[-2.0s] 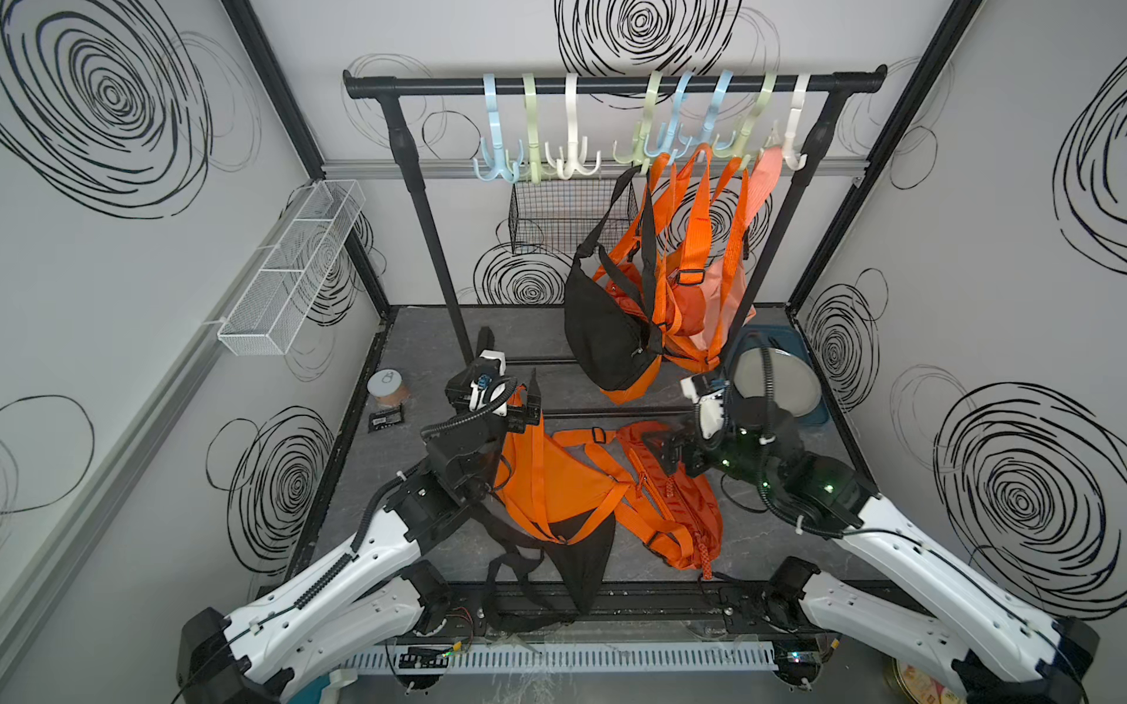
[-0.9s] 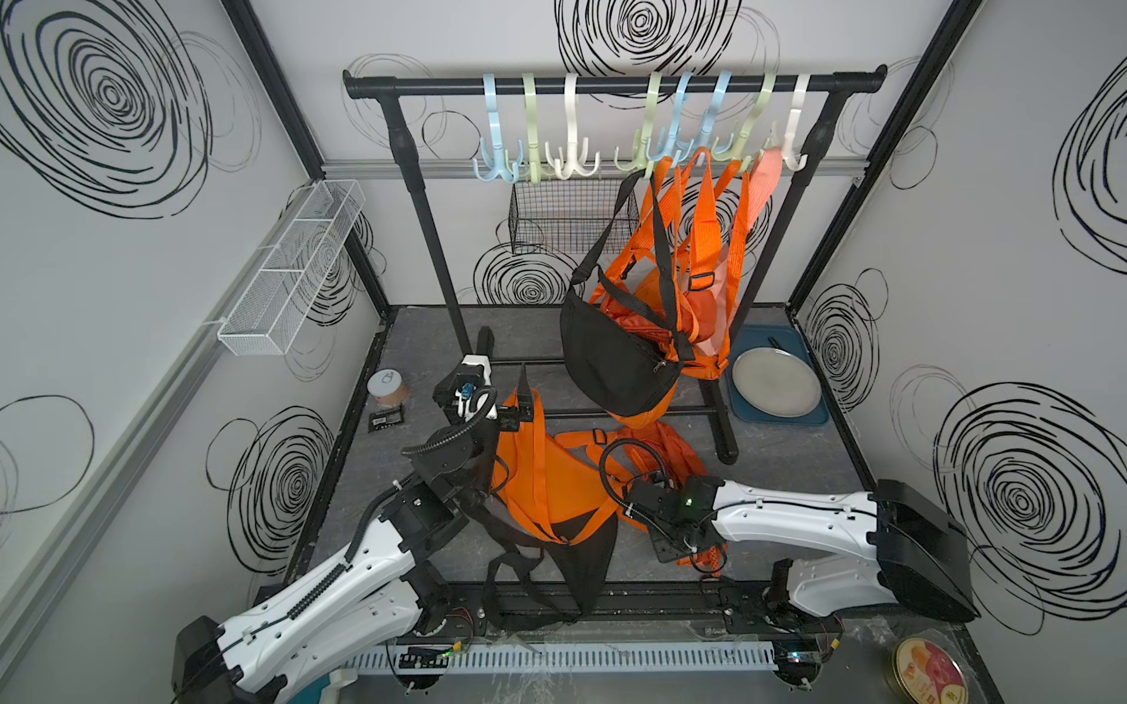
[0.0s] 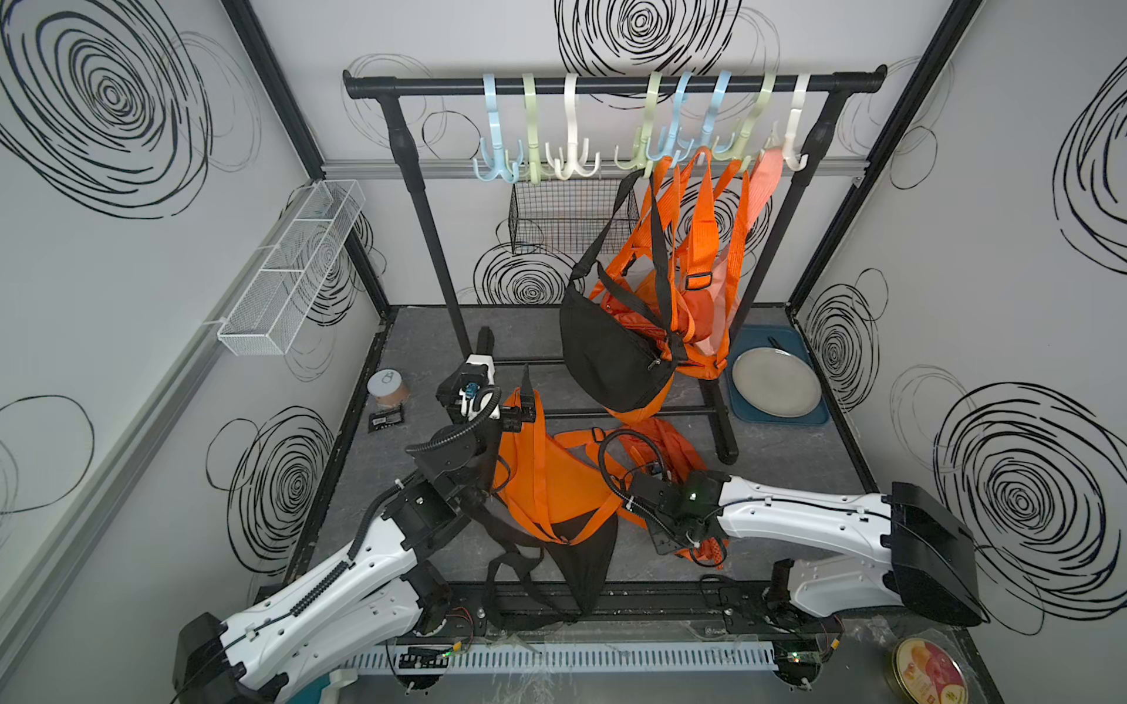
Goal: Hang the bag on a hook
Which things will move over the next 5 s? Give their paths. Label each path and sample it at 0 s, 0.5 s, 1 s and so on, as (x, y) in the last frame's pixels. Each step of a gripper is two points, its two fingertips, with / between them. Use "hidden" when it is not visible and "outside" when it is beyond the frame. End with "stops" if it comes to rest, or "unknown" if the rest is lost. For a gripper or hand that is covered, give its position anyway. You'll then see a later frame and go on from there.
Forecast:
dark orange bag: (671, 491) (660, 482) (665, 503) (670, 524) (674, 546) (670, 540) (665, 535) (661, 536) (661, 545) (675, 494) (639, 396)
robot's left gripper: (469, 361)/(527, 366) (473, 361)/(530, 367) (576, 394)/(615, 438) (619, 424)/(647, 470) (650, 444)/(675, 496) (650, 438)/(676, 482) (647, 442)/(660, 461) (655, 448)/(668, 469) (670, 465)/(673, 471) (645, 425)/(646, 426) (599, 328)/(600, 329)
robot's right gripper: (670, 534)/(674, 532) (663, 476)/(664, 476) (666, 454)/(667, 453) (654, 465)/(655, 464) (651, 471)/(652, 470) (659, 476)/(659, 475) (680, 482)/(681, 481) (673, 488)/(674, 487) (667, 492)/(668, 491) (698, 442)/(699, 441) (677, 321)/(678, 321)

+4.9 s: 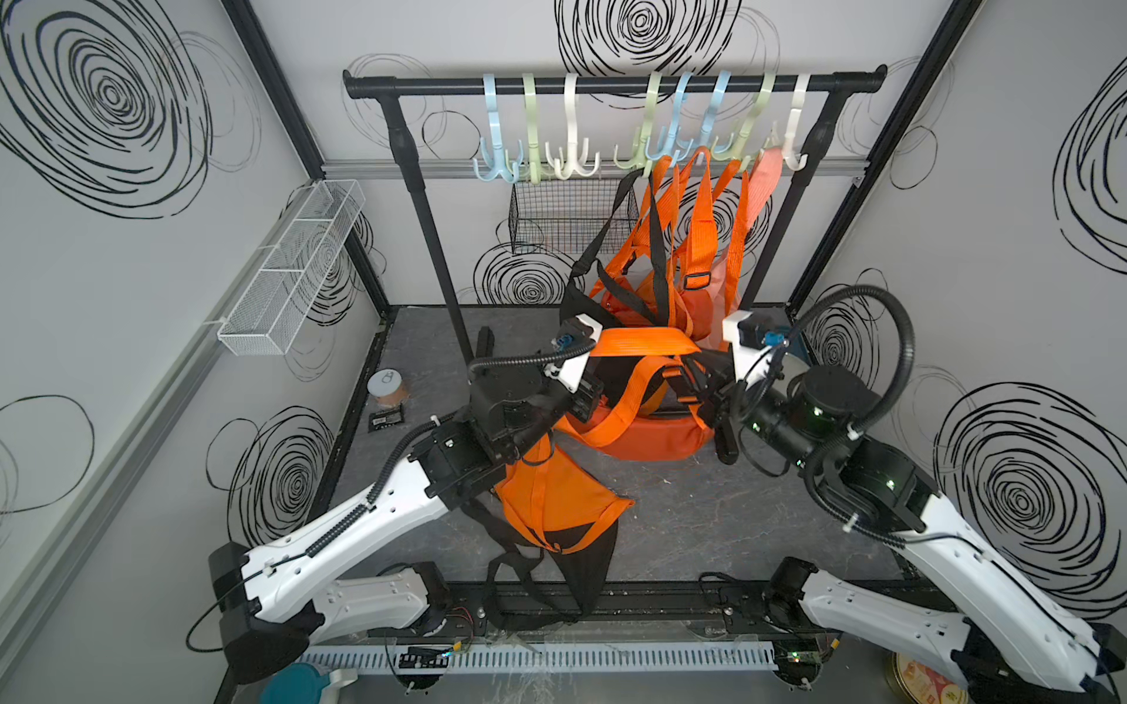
dark orange bag: (641, 408) (631, 345) (622, 282) (614, 273) (609, 276) (608, 275) (604, 269) (605, 274) stops
white hook: (572, 137) (572, 137) (572, 137) (572, 137) (572, 137) (570, 137) (567, 134) (573, 129) (588, 128) (605, 128) (622, 128)
robot's left gripper: (603, 348)/(605, 349) (574, 240)/(575, 240) (591, 203)/(592, 203) (590, 214)/(591, 215) (594, 225)/(596, 225) (591, 222)/(593, 222) (590, 226)/(592, 226) (593, 232)/(595, 232) (590, 236)/(621, 240) (556, 225)/(614, 237) (492, 264)/(552, 273)
robot's right gripper: (680, 351)/(681, 351) (647, 212)/(647, 211) (624, 154)/(625, 154) (613, 164)/(613, 164) (602, 177)/(603, 176) (601, 171)/(602, 170) (592, 175)/(593, 175) (594, 179)/(594, 179) (610, 183)/(610, 183) (632, 187)/(633, 187) (646, 202)/(647, 202)

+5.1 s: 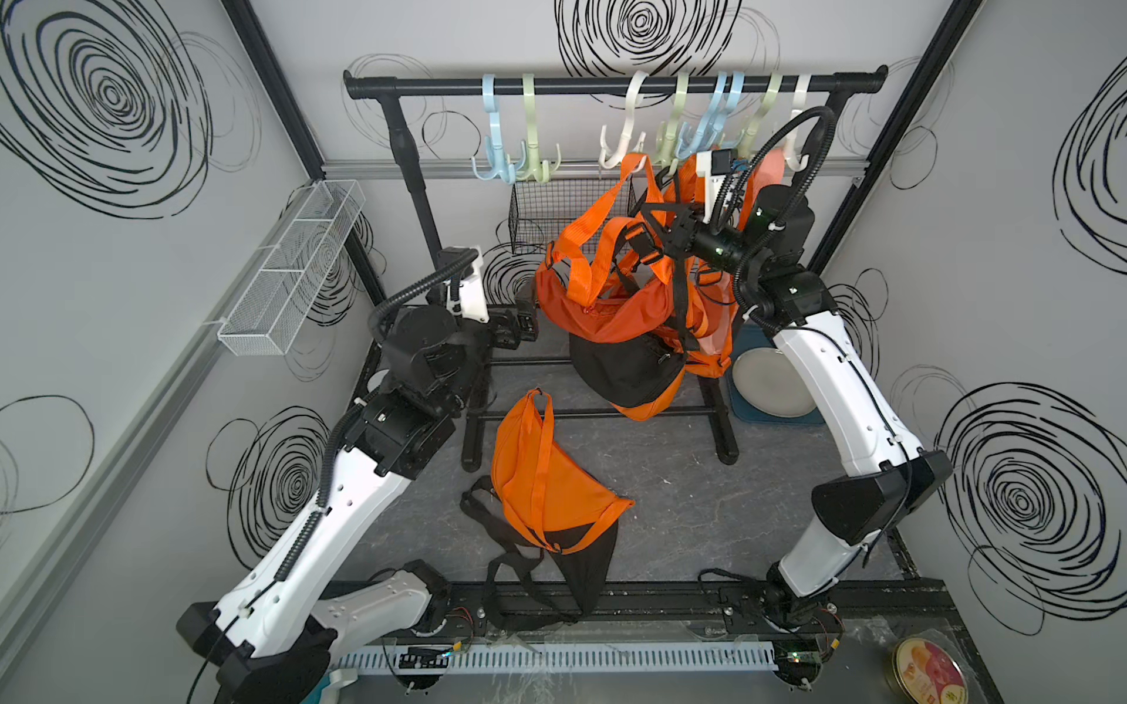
dark orange bag: (608, 278) (591, 288) (577, 292) stops
white hook: (625, 128) (586, 127) (571, 127) stops
robot's left gripper: (473, 274)/(533, 280) (453, 310)/(510, 309) (421, 368)/(477, 357) (406, 373)/(461, 356) (404, 373)/(459, 356) (405, 373)/(459, 355) (455, 359)/(508, 363) (526, 375)/(570, 407) (542, 380)/(581, 413) (551, 370)/(572, 387) (555, 375)/(556, 376)
robot's right gripper: (645, 207)/(646, 207) (640, 213)/(661, 207) (588, 345)/(615, 312) (562, 507)/(577, 480) (537, 528)/(549, 508) (539, 514)/(540, 514) (545, 449)/(545, 449) (568, 409)/(568, 408) (570, 420)/(570, 419) (575, 430)/(575, 430) (595, 410)/(595, 409)

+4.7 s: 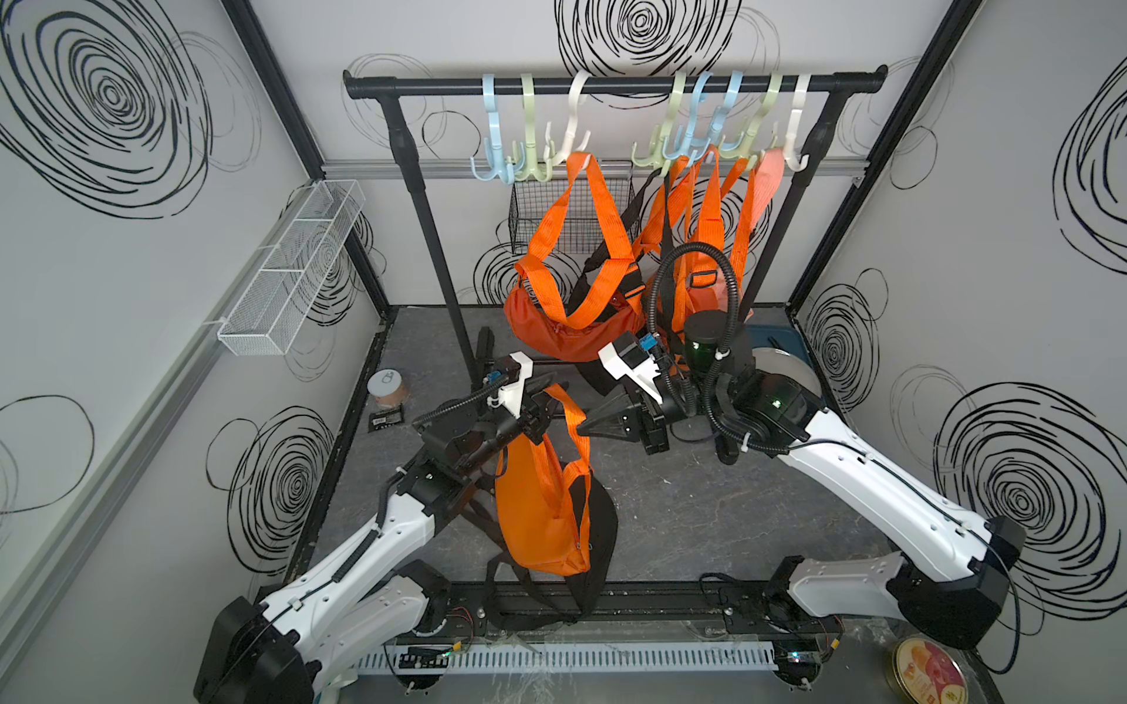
bright orange bag: (542, 496) (549, 440) (556, 384) (563, 327) (560, 313) (561, 314) (556, 309) (551, 312) stops
blue hook: (497, 137) (497, 137) (497, 137) (497, 137) (497, 137) (496, 137) (492, 134) (488, 132) (489, 134) (473, 132) (456, 130)
robot's left gripper: (555, 373)/(567, 382) (553, 369)/(554, 370) (556, 260)/(557, 260) (541, 212)/(543, 212) (546, 193)/(547, 193) (545, 195)/(547, 195) (523, 183)/(525, 183) (517, 168)/(519, 167) (522, 200)/(523, 199) (517, 196)/(518, 196) (499, 183)/(500, 182)
robot's right gripper: (578, 431)/(578, 430) (600, 385)/(600, 384) (581, 218)/(581, 218) (576, 182)/(576, 181) (572, 168)/(572, 168) (566, 174)/(566, 174) (564, 174)/(564, 173) (556, 175)/(556, 174) (555, 175)/(555, 175) (532, 196)/(532, 195) (552, 178)/(552, 178)

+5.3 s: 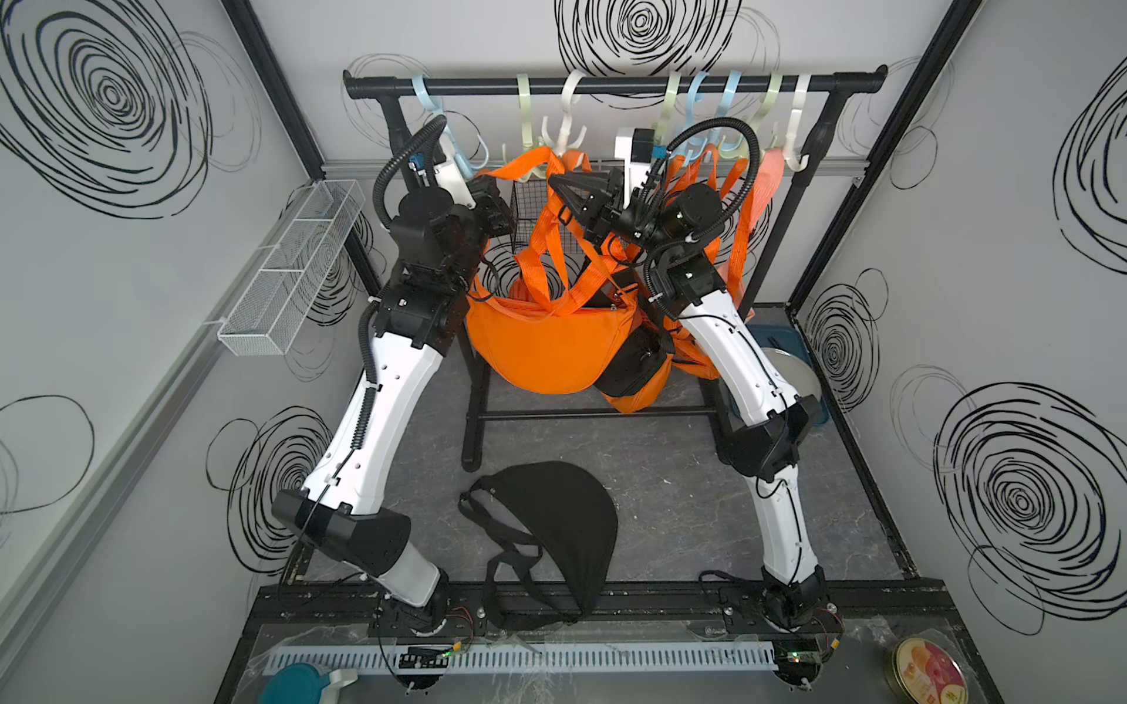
bright orange bag: (548, 319) (537, 310) (532, 315) (533, 308) (535, 306) (535, 303) (535, 306) (543, 312) (552, 320) (562, 328) (574, 336)
green hook: (527, 134) (527, 134) (523, 134) (523, 134) (523, 134) (524, 134) (525, 135) (531, 135) (540, 134) (548, 134) (563, 135)
blue hook: (446, 128) (433, 134) (421, 134) (418, 134) (417, 134) (416, 134) (416, 134) (433, 134) (455, 135) (476, 135) (481, 137)
robot's left gripper: (490, 175)/(492, 175) (485, 176)/(486, 175) (471, 162)/(472, 161) (477, 147)/(478, 147) (477, 137)/(479, 137) (486, 140)/(488, 139) (486, 137)/(487, 136) (501, 164)/(502, 163) (527, 173)/(528, 172) (539, 185)/(555, 181) (533, 182)/(590, 179)
robot's right gripper: (552, 176)/(552, 175) (548, 177)/(548, 177) (537, 181)/(537, 180) (537, 179)/(538, 179) (538, 177)/(538, 177) (540, 175)/(540, 174) (543, 170)/(543, 170) (545, 174)/(546, 174) (565, 200)/(566, 200) (612, 203)/(612, 203) (636, 208)/(636, 207)

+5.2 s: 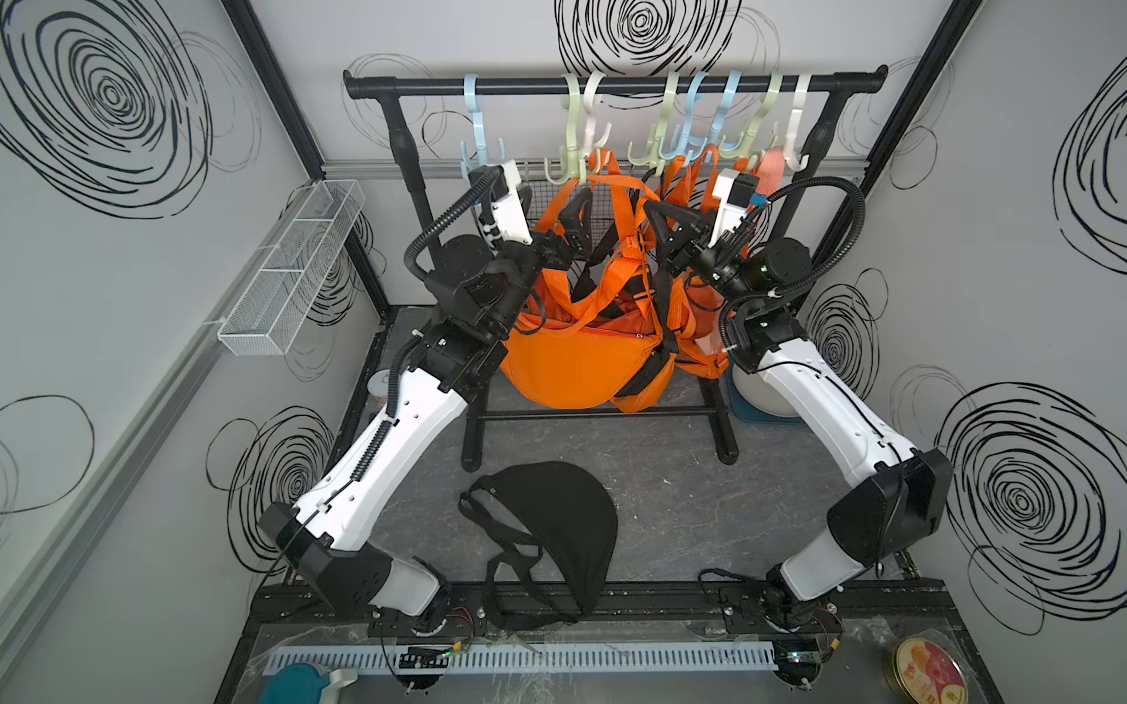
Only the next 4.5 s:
bright orange bag: (579, 340) (577, 337) (561, 337) (544, 331) stops
black bag: (551, 532) (551, 532) (551, 532) (551, 532) (551, 532) (551, 532) (551, 532) (557, 523) (567, 487) (583, 477)
robot's left gripper: (531, 189)/(589, 192) (473, 258)/(530, 260) (414, 350)/(467, 335) (377, 388)/(423, 357) (372, 390)/(416, 357) (369, 391)/(413, 356) (368, 392)/(411, 357) (363, 392)/(407, 358) (440, 355)/(490, 360) (521, 369)/(559, 396)
robot's right gripper: (648, 202)/(649, 202) (669, 211)/(670, 210) (632, 258)/(655, 237) (540, 497)/(545, 464) (532, 569)/(535, 542) (522, 569)/(523, 547) (532, 567)/(532, 562) (532, 491)/(532, 490) (542, 399)/(542, 399) (546, 378)/(546, 377)

